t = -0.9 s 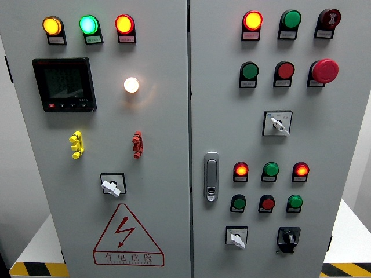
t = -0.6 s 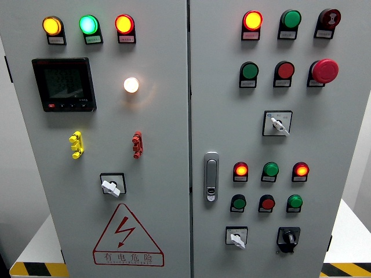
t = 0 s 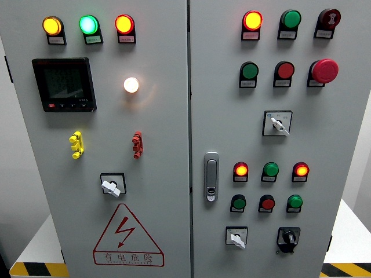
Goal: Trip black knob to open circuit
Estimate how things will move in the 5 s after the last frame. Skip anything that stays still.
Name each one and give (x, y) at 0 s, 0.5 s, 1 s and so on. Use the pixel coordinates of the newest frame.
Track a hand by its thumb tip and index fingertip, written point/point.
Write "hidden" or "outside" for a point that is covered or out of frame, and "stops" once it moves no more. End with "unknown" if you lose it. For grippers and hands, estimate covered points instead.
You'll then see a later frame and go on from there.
right robot hand: outside outside outside outside outside outside outside (294, 277)/(299, 266) (291, 277)/(295, 258) (292, 275)/(293, 253) (293, 276)/(294, 255)

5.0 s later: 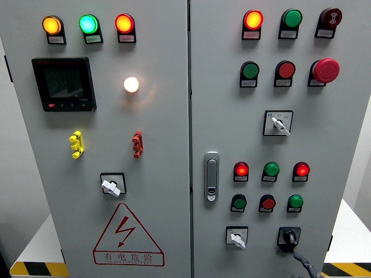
right robot hand: (293, 276)/(294, 255) (290, 270)/(294, 250) (290, 270)/(294, 249) (288, 271)/(292, 249) (286, 271)/(290, 249) (284, 271)/(288, 249) (282, 271)/(286, 249) (279, 272)/(283, 250) (283, 271)/(286, 250) (287, 270)/(291, 249) (292, 274)/(294, 253)

